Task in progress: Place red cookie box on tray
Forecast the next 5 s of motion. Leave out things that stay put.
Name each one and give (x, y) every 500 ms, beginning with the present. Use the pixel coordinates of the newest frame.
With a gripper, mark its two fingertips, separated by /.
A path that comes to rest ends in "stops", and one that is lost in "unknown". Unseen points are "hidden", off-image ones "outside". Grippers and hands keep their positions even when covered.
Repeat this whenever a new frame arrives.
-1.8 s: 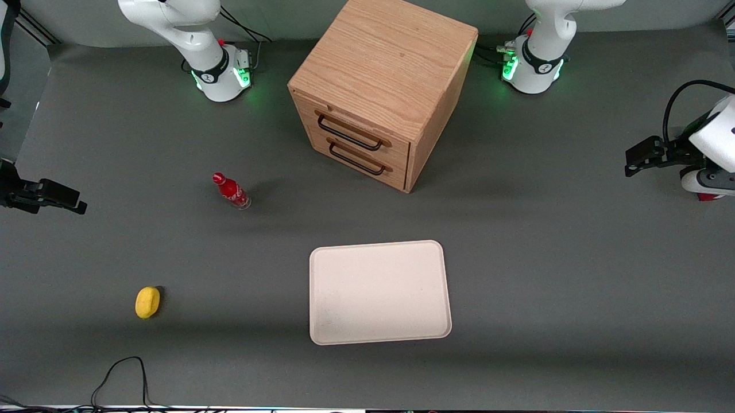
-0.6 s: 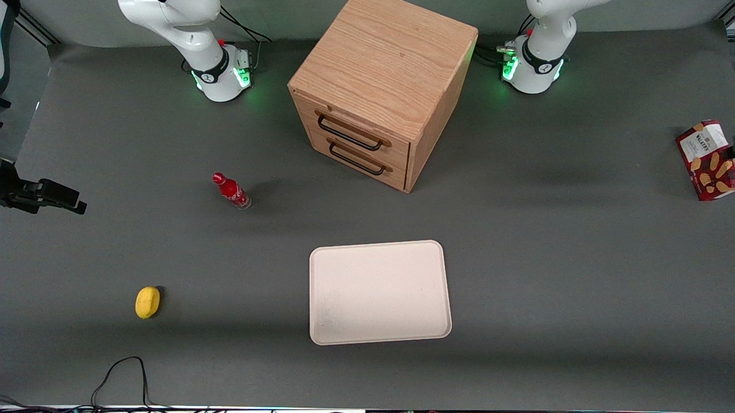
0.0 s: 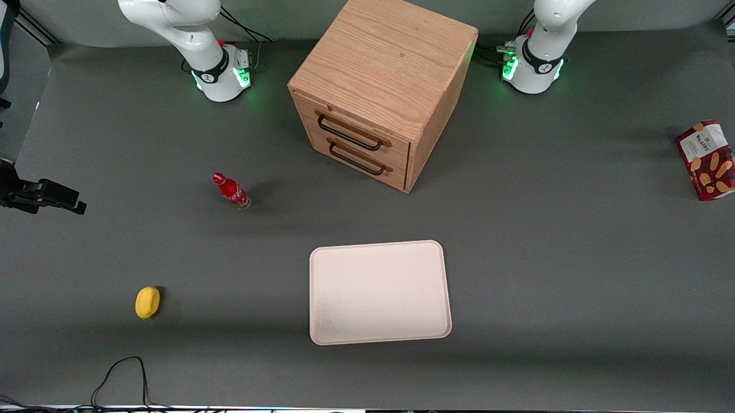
right gripper: outside outside outside (724, 147)/(729, 139) (722, 148)/(725, 141) (719, 150)/(719, 145) (719, 152)/(716, 147) (723, 152)/(720, 147) (727, 152)/(723, 148) (729, 153)/(726, 148) outside

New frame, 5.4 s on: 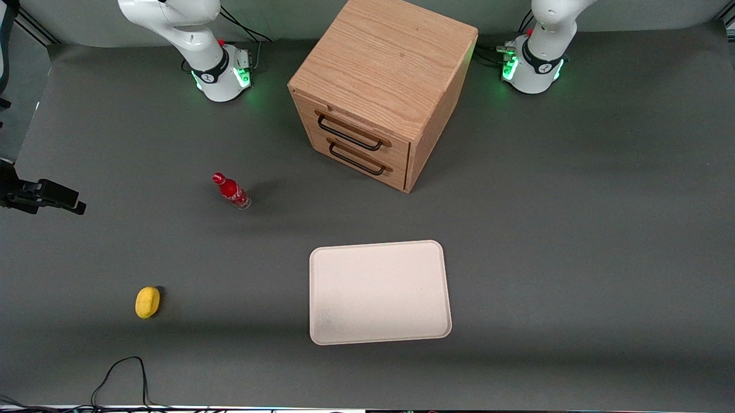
red cookie box: hidden hidden hidden hidden (438, 190) (424, 226) (426, 250) (434, 270) (434, 277) stops
right gripper: outside outside outside outside (431, 194)/(445, 191) (417, 232)/(431, 228) (419, 254)/(434, 252) (426, 273)/(441, 271) (425, 278)/(441, 276) (423, 280)/(442, 278) (436, 267)/(454, 262)

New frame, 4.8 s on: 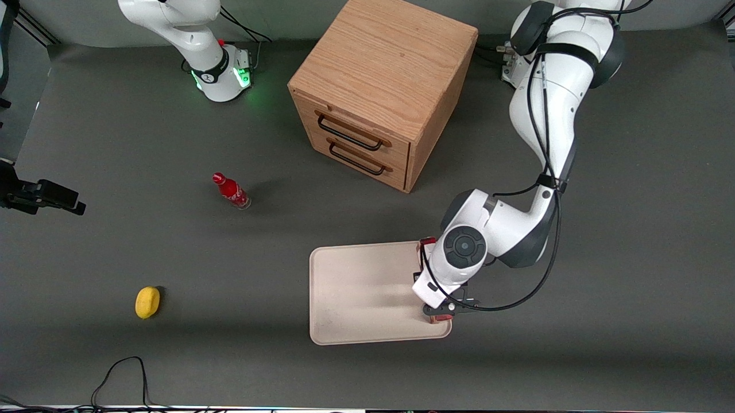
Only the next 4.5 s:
right gripper: (421, 281)/(443, 278) (457, 247)/(470, 241) (492, 213)/(496, 204) (533, 185)/(529, 175) (595, 185)/(593, 175) (623, 186)/(622, 177) (629, 187)/(627, 178) stops

